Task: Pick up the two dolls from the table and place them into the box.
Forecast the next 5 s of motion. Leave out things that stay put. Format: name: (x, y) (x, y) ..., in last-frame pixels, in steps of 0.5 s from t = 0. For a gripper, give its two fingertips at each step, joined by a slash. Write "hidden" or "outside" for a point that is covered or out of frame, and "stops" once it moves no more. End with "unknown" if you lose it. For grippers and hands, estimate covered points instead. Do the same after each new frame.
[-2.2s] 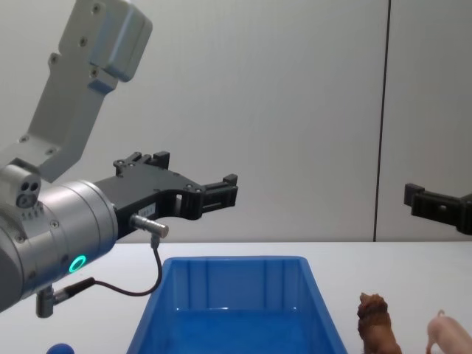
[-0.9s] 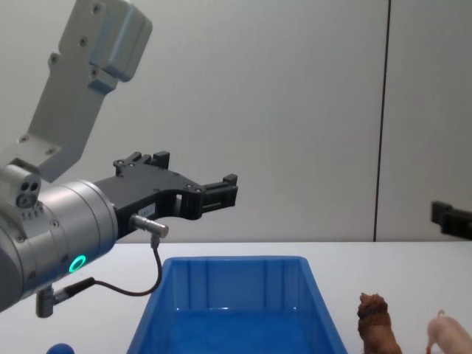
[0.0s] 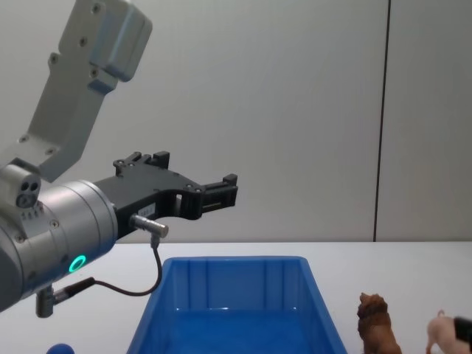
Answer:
pink toy pig: (454, 341) (454, 341) (454, 341) (447, 338) (438, 283) (419, 237) (355, 279) (291, 321) (240, 353) stops
right gripper: (459, 329)/(471, 310) outside outside outside outside (414, 253)/(444, 243) (361, 254)/(401, 238) (309, 254)/(357, 234) (278, 258)/(334, 235) (334, 278)/(392, 257) (366, 319)/(424, 299)

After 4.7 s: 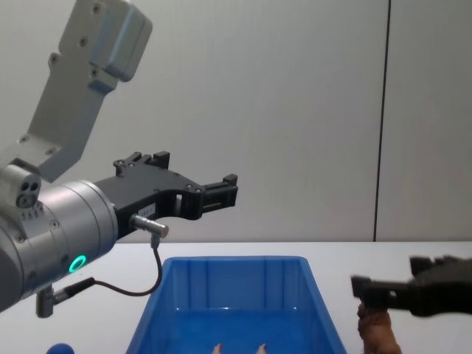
pink toy pig: (240, 353) (240, 353) (240, 353) (240, 353) (240, 353) (240, 353) (231, 353) (227, 353) stops
brown toy lion: (378, 331) (378, 331) (378, 331) (373, 331) (362, 273) (350, 215) (287, 303) (268, 333) stops
left gripper: (164, 160)/(232, 184) (164, 160)/(232, 184) (164, 160)/(232, 184) (164, 160)/(232, 184) (164, 160)/(232, 184) (164, 160)/(232, 184) (164, 160)/(232, 184) (164, 160)/(232, 184) (164, 160)/(232, 184) (162, 161)/(230, 185) (118, 178)/(187, 203)
right gripper: (356, 286)/(415, 266) (372, 341)/(430, 322) (355, 353)/(412, 350) (376, 353)/(400, 353) (363, 298)/(386, 294) (351, 241)/(373, 234) (296, 225)/(328, 217) (278, 218)/(328, 207) (318, 227)/(370, 212) (351, 244)/(403, 226) (361, 249)/(413, 229)

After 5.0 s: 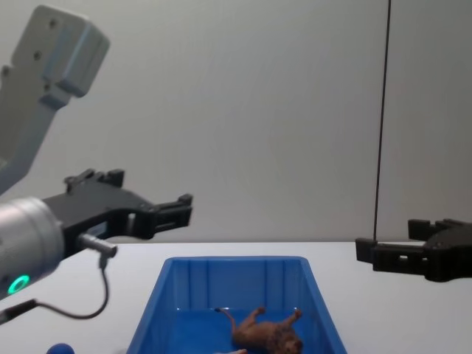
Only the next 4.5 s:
blue pawn-shaped toy: (61, 353) (61, 353) (61, 353) hidden (62, 353) (67, 352) (80, 336) (128, 264) (188, 264) (234, 330)
left gripper: (118, 178)/(187, 203) (73, 229)/(145, 254) (31, 280)/(107, 304) (16, 323)/(93, 342) (22, 349)/(94, 353) (38, 352)/(89, 353) (60, 340)/(96, 341) (111, 268)/(146, 275) (158, 216)/(204, 231) (183, 203)/(246, 224)

